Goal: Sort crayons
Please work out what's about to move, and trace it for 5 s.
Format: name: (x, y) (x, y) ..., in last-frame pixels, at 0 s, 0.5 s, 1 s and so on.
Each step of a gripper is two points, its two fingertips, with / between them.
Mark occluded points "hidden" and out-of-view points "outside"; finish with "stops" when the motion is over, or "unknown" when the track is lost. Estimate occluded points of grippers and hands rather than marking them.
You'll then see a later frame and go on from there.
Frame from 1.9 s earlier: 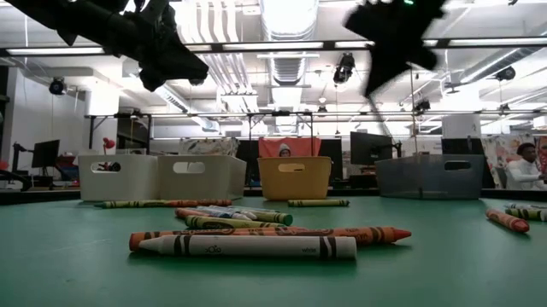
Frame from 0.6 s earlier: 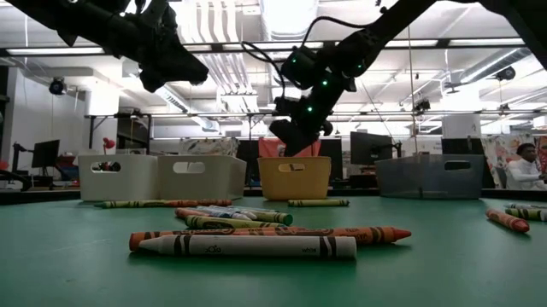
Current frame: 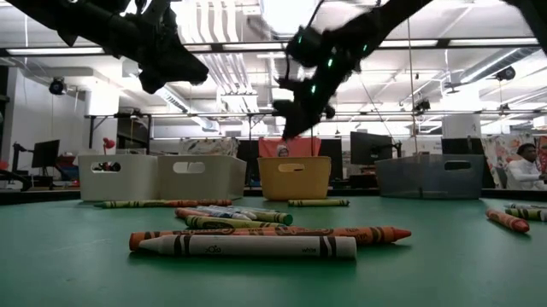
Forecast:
yellowish crayon: hidden hidden hidden hidden hidden hidden hidden hidden hidden (135, 98) (207, 93)
robot's left gripper: (205, 77)/(206, 73) (210, 68)/(210, 61) (136, 125)/(138, 120) (8, 166)/(11, 168) (4, 175)/(8, 178) outside outside outside (14, 182)/(14, 182) (150, 92)/(150, 92) (217, 85)/(217, 85)
robot's right gripper: (285, 136)/(290, 135) (320, 62)/(322, 68) (358, 57)/(356, 63) (342, 64)/(340, 70) (335, 57)/(333, 63) (334, 57)/(332, 62) (334, 57)/(332, 62) (332, 55)/(330, 60) stops

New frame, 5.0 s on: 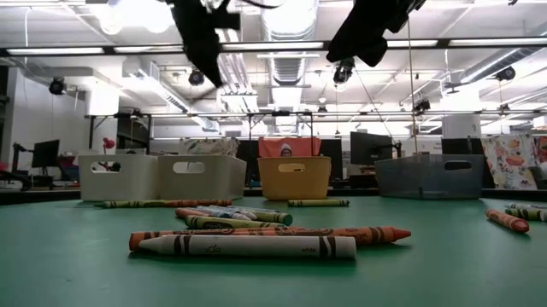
white crayon: (530, 207) (530, 207) (530, 207) (530, 207) (530, 207) (530, 207) (530, 207) (530, 207) (529, 207) (529, 207) (510, 196)
robot's left gripper: (217, 85)/(217, 85) (221, 146)/(221, 146) (215, 175)/(215, 175) (213, 173)/(212, 174) (224, 120)/(224, 119) (227, 53)/(227, 50) (223, 47)/(223, 44) (225, 48)/(225, 46) (225, 50)/(225, 48) stops
robot's right gripper: (331, 53)/(330, 59) (329, 57)/(328, 62) (328, 58)/(328, 63) (328, 58)/(328, 63) (327, 58)/(329, 65) (392, 129)/(397, 133) (505, 142)/(513, 141) (524, 189)/(536, 187) (518, 211)/(530, 210) (509, 219)/(513, 218) (461, 185)/(462, 185)

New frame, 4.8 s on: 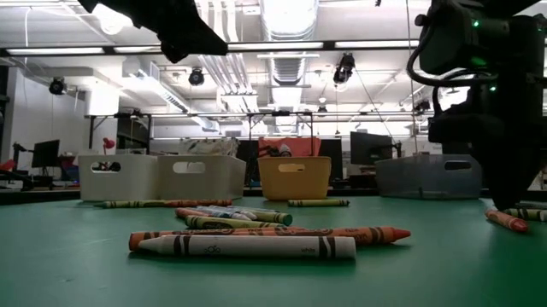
white crayon: (528, 206) (482, 180) (435, 154) hidden hidden hidden hidden hidden hidden hidden hidden
robot's left gripper: (224, 52)/(224, 49) (231, 41)/(231, 37) (231, 33)/(230, 29) (231, 33)/(230, 29) (231, 33)/(231, 30) (229, 45)/(229, 41) (198, 112)/(198, 110) (213, 162)/(213, 163) (219, 193)/(220, 197) (218, 200)/(219, 203) (218, 202)/(218, 202)
robot's right gripper: (502, 212)/(503, 212) (372, 124)/(372, 124) (382, 126)/(382, 125) (414, 161)/(414, 161) (416, 172)/(418, 172) (408, 165)/(417, 164) (377, 122)/(384, 124) (354, 104)/(359, 106) (344, 107)/(349, 110) (344, 113)/(349, 115) (344, 113)/(348, 115)

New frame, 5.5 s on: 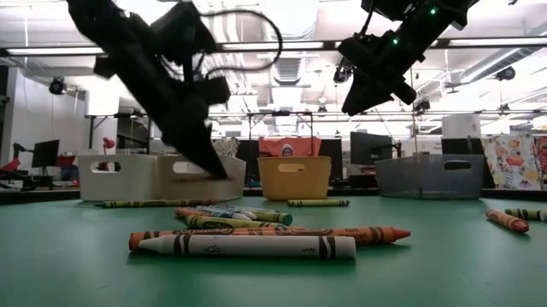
red-orange crayon: (203, 179) (180, 116) (138, 146) hidden hidden hidden hidden hidden hidden hidden hidden
robot's left gripper: (222, 175)/(222, 175) (192, 116)/(192, 116) (154, 152)/(154, 152) (148, 180)/(148, 180) (146, 176)/(148, 177) (145, 166)/(149, 167) (121, 155)/(128, 157) (119, 168)/(123, 169) (127, 164)/(131, 165) (162, 106)/(164, 105) (198, 57)/(200, 55)
robot's right gripper: (344, 112)/(348, 114) (343, 111)/(347, 114) (343, 111)/(347, 113) (343, 111)/(347, 114) (342, 111)/(346, 113) (342, 111)/(346, 113) (342, 111)/(346, 113) (341, 110)/(345, 112) (341, 109)/(345, 112) (338, 105)/(341, 109) (339, 167)/(339, 168)

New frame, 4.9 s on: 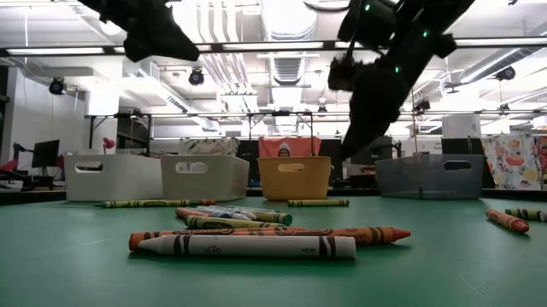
yellow crayon: (318, 203) (318, 203) (320, 203) (322, 203) (322, 204) (323, 204) (320, 203) (319, 203) (317, 202) (254, 89) (230, 34)
robot's left gripper: (196, 58)/(197, 56) (207, 63)/(209, 61) (208, 66)/(210, 64) (208, 66)/(210, 64) (208, 66)/(210, 64) (209, 66)/(210, 64) (209, 65)/(211, 63) (209, 65)/(211, 63) (224, 41)/(224, 37) (212, 36)/(209, 28) (223, 25)/(212, 6)
robot's right gripper: (341, 160)/(341, 161) (316, 183)/(315, 181) (314, 199)/(312, 196) (323, 206)/(321, 203) (321, 196)/(319, 194) (327, 207)/(325, 204) (317, 197)/(316, 193) (327, 223)/(325, 219) (319, 210)/(319, 210) (241, 73)/(241, 73) (227, 25)/(227, 25)

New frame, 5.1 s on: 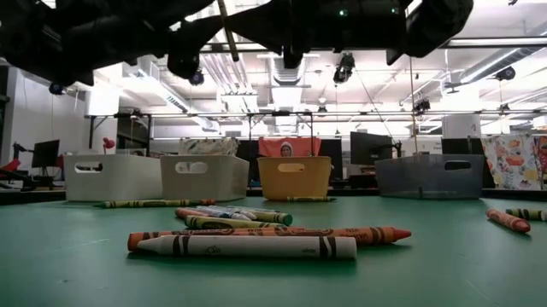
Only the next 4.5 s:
yellow crayon: (227, 27) (230, 38) (232, 35) (217, 101) (203, 140) hidden hidden hidden hidden hidden
robot's left gripper: (225, 19)/(214, 1) (238, 13)/(232, 2) (236, 9)/(235, 8) (228, 83)/(228, 83) (218, 135)/(219, 135) (221, 148)/(222, 148) (220, 143)/(221, 144) (227, 130)/(228, 130) (224, 101)/(224, 101) (224, 99)/(224, 98)
robot's right gripper: (227, 26)/(227, 26) (229, 35)/(229, 35) (230, 31)/(233, 38) (247, 51)/(255, 59) (247, 55)/(255, 62) (248, 59)/(256, 66) (249, 63)/(256, 69) (255, 82)/(263, 90) (298, 115)/(305, 120) (314, 118)/(320, 123)

